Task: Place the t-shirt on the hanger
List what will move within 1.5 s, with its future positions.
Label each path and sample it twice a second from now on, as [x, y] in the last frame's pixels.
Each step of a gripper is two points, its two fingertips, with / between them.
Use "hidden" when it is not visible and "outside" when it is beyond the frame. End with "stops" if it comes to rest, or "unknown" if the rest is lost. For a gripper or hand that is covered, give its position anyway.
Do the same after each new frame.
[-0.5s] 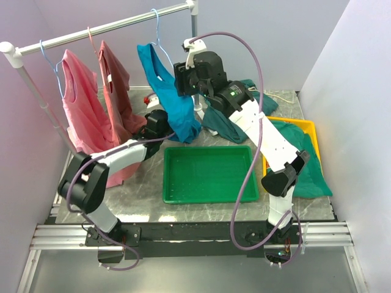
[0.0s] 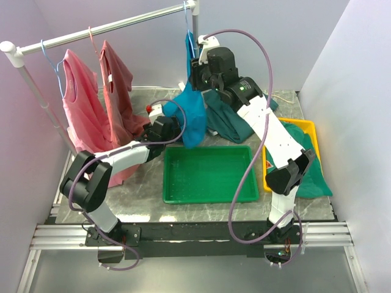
blue t-shirt: [190, 105] [190, 104] [190, 98] [189, 96]
robot's left gripper: [161, 136]/[179, 130] [159, 140]/[177, 137] [157, 125]/[176, 121] [168, 137]/[189, 138]
robot's right gripper: [188, 79]/[197, 77] [187, 81]/[199, 76] [194, 86]/[217, 78] [225, 135]/[245, 133]

